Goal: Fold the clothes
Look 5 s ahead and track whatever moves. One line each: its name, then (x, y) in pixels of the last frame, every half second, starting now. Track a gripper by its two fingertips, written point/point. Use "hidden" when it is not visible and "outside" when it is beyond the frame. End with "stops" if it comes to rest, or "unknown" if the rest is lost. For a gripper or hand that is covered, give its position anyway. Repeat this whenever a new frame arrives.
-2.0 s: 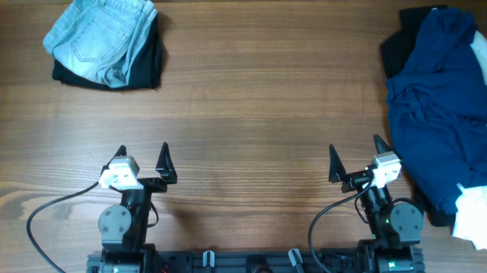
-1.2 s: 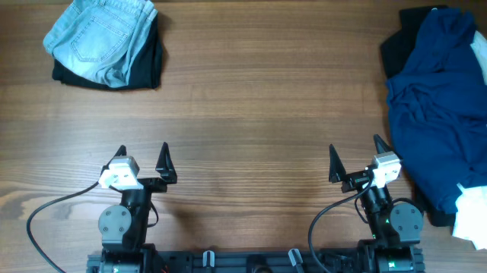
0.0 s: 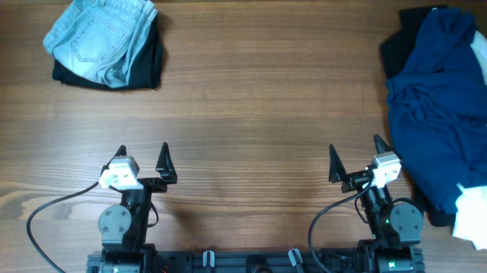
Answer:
blue shirt: (441, 114) (441, 114) (441, 114) (441, 114) (441, 114) (441, 114) (441, 114) (441, 114) (440, 113) (425, 112) (364, 115)
robot's left gripper: (125, 146)/(164, 143) (125, 146)/(164, 143) (125, 146)/(164, 144) (137, 142)/(176, 146) (129, 110)/(170, 108) (135, 93)/(174, 85) (144, 90)/(181, 81) (145, 89)/(181, 81) (145, 89)/(182, 81) (146, 79)/(176, 73) (109, 86)/(138, 73)
robot's right gripper: (332, 146)/(374, 137) (332, 146)/(374, 137) (332, 146)/(374, 137) (344, 137)/(388, 130) (351, 89)/(398, 84) (335, 64)/(376, 59) (399, 67)/(435, 80) outside (470, 87)/outside (439, 77)/(440, 77) (288, 93)/(289, 93)

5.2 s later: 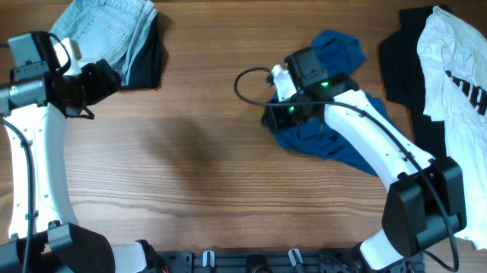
blue shirt: (339, 116) (335, 118) (335, 118) (335, 118) (335, 118) (334, 118) (330, 115) (311, 130) (303, 135) (303, 135) (293, 146)
robot's left gripper: (92, 95)/(121, 78) (107, 95)/(138, 80) (131, 93)/(162, 82) (137, 97)/(165, 87) (136, 92)/(163, 81) (133, 92)/(161, 79) (101, 101)/(126, 82) (92, 107)/(117, 86) (79, 116)/(104, 94) (108, 105)/(137, 90) (77, 110)/(105, 90)
robot's right gripper: (262, 120)/(274, 117) (305, 63)/(327, 63) (304, 96)/(324, 98) (303, 104)/(309, 104) (301, 86)/(301, 86) (283, 79)/(283, 79) (219, 122)/(220, 122) (186, 193)/(199, 173) (268, 86)/(295, 82) (279, 98)/(292, 98) (240, 87)/(240, 87)

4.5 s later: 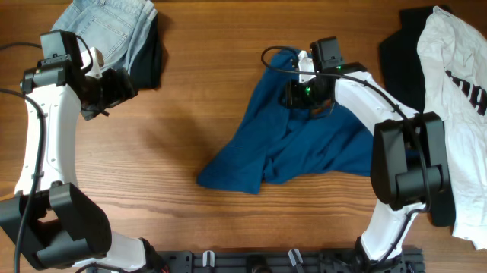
blue shirt: (303, 135) (292, 146) (281, 158) (280, 159) (280, 159) (280, 159) (280, 159) (280, 159) (278, 157) (269, 150) (262, 141)
robot's left gripper: (108, 105)/(137, 90) (75, 111)/(102, 91) (55, 120)/(80, 97) (134, 93)/(161, 85) (200, 124)/(226, 126) (197, 137)/(227, 139) (197, 142)/(213, 142) (206, 128)/(234, 127) (221, 152)/(222, 152) (180, 97)/(180, 97) (176, 86)/(176, 86)
robot's right gripper: (279, 97)/(289, 98) (233, 90)/(233, 90) (167, 171)/(183, 154) (280, 85)/(306, 84) (308, 75)/(335, 76) (308, 75)/(336, 76) (308, 72)/(335, 73) (308, 71)/(335, 72) (307, 71)/(335, 72) (308, 73)/(336, 74) (305, 87)/(332, 87)

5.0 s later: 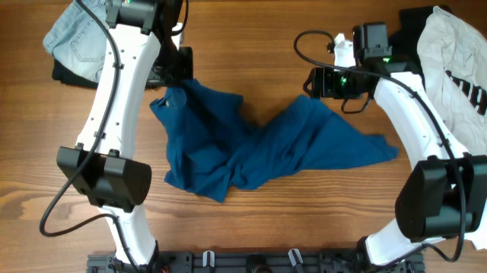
blue shirt: (262, 140) (262, 145) (262, 148) (262, 148) (261, 147) (259, 145) (258, 144) (255, 129) (251, 103) (245, 88) (244, 109)
robot's left gripper: (176, 85)/(176, 85) (173, 137)/(176, 137) (150, 112)/(188, 107) (186, 100)/(214, 103) (205, 111)/(208, 111) (204, 82)/(204, 82) (203, 78)/(203, 78) (203, 77)/(203, 77) (197, 70)/(197, 70) (133, 18)/(133, 18) (137, 28)/(138, 28)
robot's right gripper: (306, 86)/(332, 86) (305, 87)/(332, 87) (305, 84)/(331, 84) (305, 84)/(331, 84) (305, 83)/(331, 83) (305, 82)/(331, 82) (307, 82)/(333, 82) (301, 95)/(321, 95) (319, 89)/(319, 89) (401, 55)/(402, 55) (352, 148)/(360, 152)

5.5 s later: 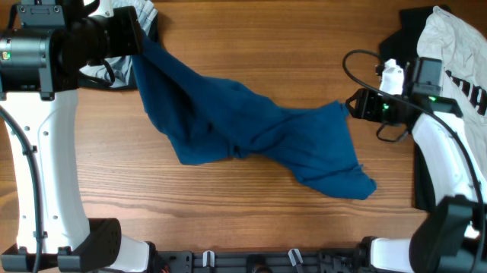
blue shirt: (250, 127) (251, 127) (272, 105) (255, 107) (229, 122) (277, 119) (291, 107) (284, 109) (282, 120) (282, 127) (286, 102)
robot's left gripper: (138, 28)/(138, 28) (144, 33)/(144, 33) (144, 38)/(145, 38) (79, 6)/(79, 6) outside outside outside outside (193, 52)/(193, 52) (192, 75)/(192, 75) (140, 4)/(140, 4)
robot's right gripper: (349, 102)/(368, 106) (337, 100)/(355, 105) (347, 91)/(347, 91) outside outside outside (426, 7)/(427, 7) (417, 22)/(418, 22) (416, 68)/(416, 68) (407, 79)/(407, 80) (444, 20)/(445, 21)

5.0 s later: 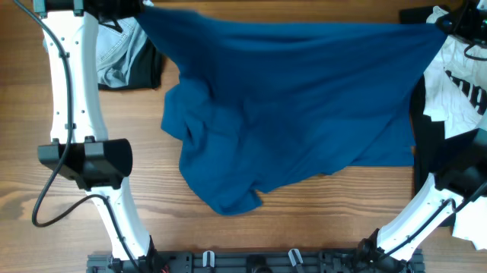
blue shirt: (286, 102) (284, 118) (282, 132) (282, 133) (282, 132) (282, 132) (280, 131) (274, 129) (269, 127) stops
robot's left gripper: (140, 4)/(140, 4) (155, 41)/(155, 41) (195, 102)/(196, 102) (170, 85)/(205, 80) (143, 75)/(187, 67) (179, 143)/(216, 134) (190, 169)/(206, 163) (158, 136)/(172, 129) (180, 151)/(205, 145) (208, 193)/(223, 191) (207, 195)/(207, 195)
robot's right gripper: (444, 20)/(445, 21) (438, 58)/(438, 58) (426, 78)/(426, 78) (418, 63)/(442, 78) (447, 67)/(485, 83) (422, 108)/(456, 126) (399, 104)/(431, 117) (374, 97)/(405, 108) stops

